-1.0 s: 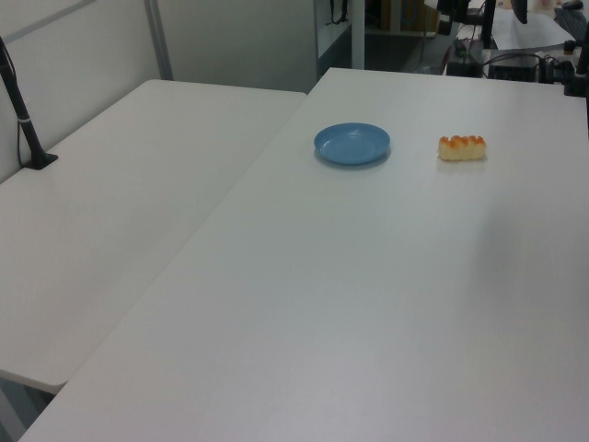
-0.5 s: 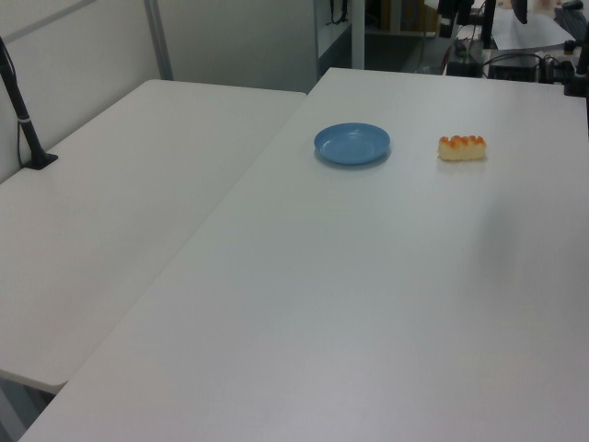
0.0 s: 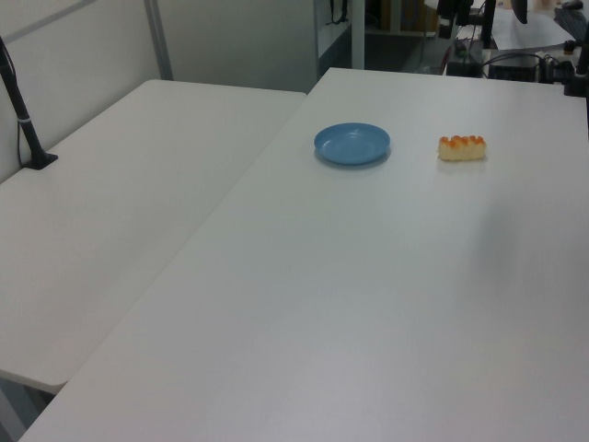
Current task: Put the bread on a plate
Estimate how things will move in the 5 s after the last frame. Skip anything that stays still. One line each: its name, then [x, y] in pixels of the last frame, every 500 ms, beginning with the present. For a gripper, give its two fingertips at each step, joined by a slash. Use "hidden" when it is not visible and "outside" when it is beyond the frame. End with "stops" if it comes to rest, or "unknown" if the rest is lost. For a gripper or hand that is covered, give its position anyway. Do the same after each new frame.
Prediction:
small bread loaf: [462, 148] [462, 148] [462, 148] [462, 148] [462, 148] [462, 148] [462, 148] [460, 145] [450, 127] [425, 103] [392, 108]
gripper: [462, 25]/[446, 38] [463, 28]/[447, 41] [481, 42]/[473, 56] [484, 71]/[477, 87] [486, 99]/[483, 119] [474, 121]/[471, 141] [468, 131]/[466, 151] [466, 141]/[465, 153] [460, 122]/[458, 133] [435, 90]/[428, 98] [402, 109]/[392, 117]

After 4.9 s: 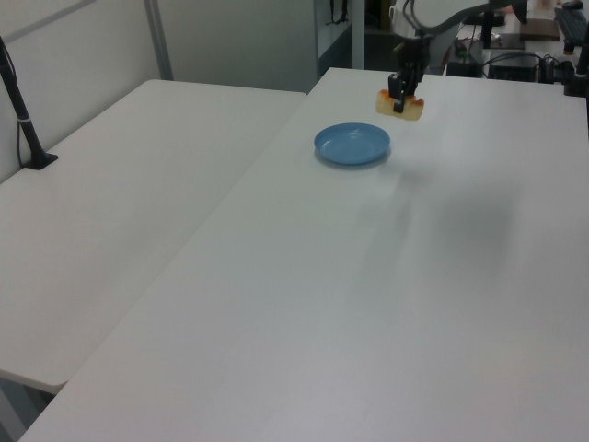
small bread loaf: [399, 105] [376, 114] [360, 118] [358, 133] [352, 141] stops
gripper: [411, 101]/[402, 109] [388, 110]/[376, 118] [371, 118]/[359, 124] [370, 129]/[356, 136] [374, 119]/[349, 131] [401, 60]/[375, 73] [455, 6]/[432, 18] [462, 16]/[445, 29] [448, 29]/[437, 44] [449, 36]/[435, 51] [451, 34]/[437, 48]

